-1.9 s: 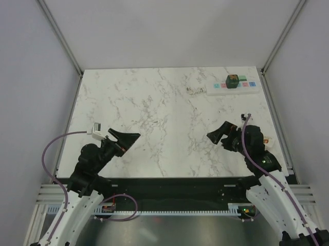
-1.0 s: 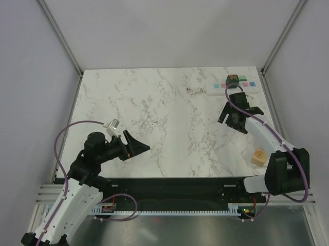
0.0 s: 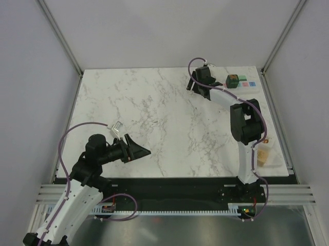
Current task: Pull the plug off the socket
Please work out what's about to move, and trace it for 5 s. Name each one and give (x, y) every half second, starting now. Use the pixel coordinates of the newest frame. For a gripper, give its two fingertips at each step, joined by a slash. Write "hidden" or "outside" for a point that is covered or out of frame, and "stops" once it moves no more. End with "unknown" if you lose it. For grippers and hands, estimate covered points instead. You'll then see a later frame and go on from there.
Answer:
white power strip with coloured sockets: (233, 88) (233, 88) (232, 88) (225, 92) (202, 117) (186, 133) (186, 133) (186, 133) (186, 133) (172, 132) (167, 132)
dark green cube plug: (232, 81) (232, 81) (231, 81) (224, 86) (199, 111) (183, 128) (183, 128) (183, 128) (182, 128) (168, 126) (165, 126)
small light green plug: (242, 78) (242, 78) (242, 78) (231, 81) (200, 101) (187, 117) (187, 117) (187, 117) (187, 117) (181, 118) (180, 120)
robot's left gripper: (145, 154)/(150, 151) (145, 154)/(151, 151) (146, 154)/(151, 151) (146, 154)/(150, 152) (145, 151)/(149, 149) (143, 146)/(148, 143) (155, 141)/(164, 139) (176, 138)/(185, 136) (175, 149)/(177, 149) (162, 145)/(164, 144) (153, 141)/(163, 138)
robot's right gripper: (191, 87)/(204, 91) (194, 87)/(201, 89) (197, 87)/(200, 87) (195, 98)/(195, 98) (179, 142)/(179, 142) (150, 159)/(159, 155) (191, 108)/(207, 111) (210, 106)/(219, 112) (203, 110)/(208, 113) (194, 120)/(199, 122) (193, 122)/(200, 124)

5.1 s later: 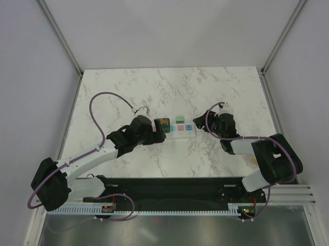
dark green cube plug: (164, 126) (164, 126) (164, 126) (164, 126) (164, 126) (164, 126) (164, 127) (164, 126) (160, 122) (119, 116) hidden
robot's left gripper: (150, 138)/(165, 136) (155, 119)/(172, 121) (156, 122)/(171, 126) (158, 125)/(170, 128) (158, 125)/(170, 128) (158, 126)/(170, 128) (158, 127)/(170, 130) (158, 127)/(170, 128) (155, 124)/(167, 124) (112, 121)/(122, 114) (98, 114)/(106, 105)
robot's right gripper: (194, 120)/(201, 122) (189, 122)/(197, 122) (187, 123)/(195, 123) (185, 125)/(188, 125) (180, 127)/(180, 127) (175, 127)/(175, 127) stops

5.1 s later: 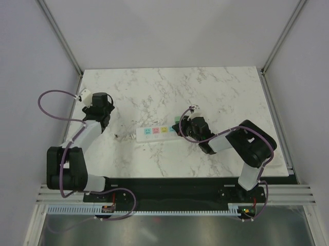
robot's left gripper: (98, 114)/(107, 105) (90, 107)/(96, 98) (94, 110)/(98, 101) (94, 114)/(98, 102) (90, 113)/(96, 99) (131, 121)/(142, 113) (165, 111)/(176, 110) (173, 115)/(183, 116) (174, 118)/(183, 119) (175, 118)/(183, 119) (175, 116)/(182, 116)
robot's right gripper: (173, 126)/(173, 126) (173, 127)/(173, 127) (173, 127)/(173, 127) (173, 127)/(173, 127) (173, 127)/(173, 127) (182, 121)/(182, 121) (192, 126)/(192, 126) (192, 127)/(192, 127) (190, 128)/(190, 128) (189, 128)/(189, 128) (187, 126)/(187, 126)

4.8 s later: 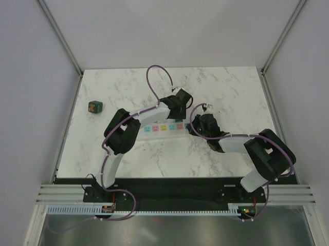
small light green plug: (179, 119) (179, 118) (178, 118) (177, 115) (156, 113) (111, 117) (100, 127) (93, 121) (92, 122) (91, 122) hidden
robot's left gripper: (175, 117)/(182, 117) (175, 116)/(182, 115) (174, 115)/(181, 114) (171, 110)/(177, 109) (156, 107)/(163, 106) (102, 118)/(107, 113) (91, 132)/(93, 126) (88, 124)/(88, 118) (86, 124)/(88, 118) (86, 127)/(89, 114) (88, 128)/(94, 114)

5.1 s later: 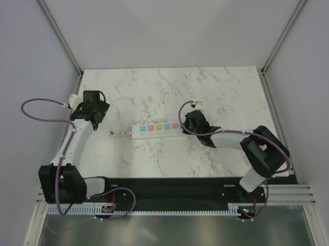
white power strip with coloured sockets: (161, 131) (160, 131) (160, 129) (163, 118) (170, 101) (170, 93) stops
robot's left gripper: (97, 123)/(105, 108) (116, 125)/(130, 115) (97, 129)/(110, 115) (98, 132)/(111, 119) (104, 134)/(117, 122) (113, 129)/(128, 120) (152, 126)/(163, 126) (210, 143)/(220, 150) (230, 148)/(240, 158) (197, 136)/(208, 147) (181, 130)/(193, 141)
robot's right gripper: (182, 126)/(182, 126) (169, 138)/(182, 134) (154, 140)/(166, 131) (160, 128)/(171, 120) (166, 105)/(177, 98) (170, 98)/(182, 90) (209, 105)/(226, 106) (245, 121)/(263, 132) (256, 120)/(274, 131) (261, 135)/(276, 148) (253, 146)/(269, 158)

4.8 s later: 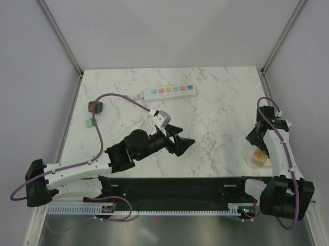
orange cube plug: (260, 157) (260, 157) (255, 156) (245, 150) (214, 145) (187, 143) (174, 140) (171, 139) stops
white triangular socket base: (268, 158) (268, 158) (263, 158) (253, 152) (221, 145) (194, 142) (181, 139) (178, 137) stops
robot's left gripper: (183, 129)/(194, 140) (180, 129)/(191, 140) (178, 129)/(190, 140) (174, 128)/(187, 137) (164, 135)/(178, 138) (143, 142)/(156, 141) (142, 143)/(157, 142) (147, 140)/(164, 140) (161, 133)/(177, 135) (161, 132)/(177, 135) (162, 134)/(177, 137)
robot's right gripper: (253, 144)/(269, 157) (252, 147)/(267, 158) (252, 148)/(263, 157) (243, 144)/(254, 151) (209, 141)/(221, 144) (178, 140)/(190, 140) (160, 137)/(177, 135) (187, 119)/(203, 121) (189, 146)/(200, 148) (185, 143)/(194, 147) (182, 143)/(189, 146)

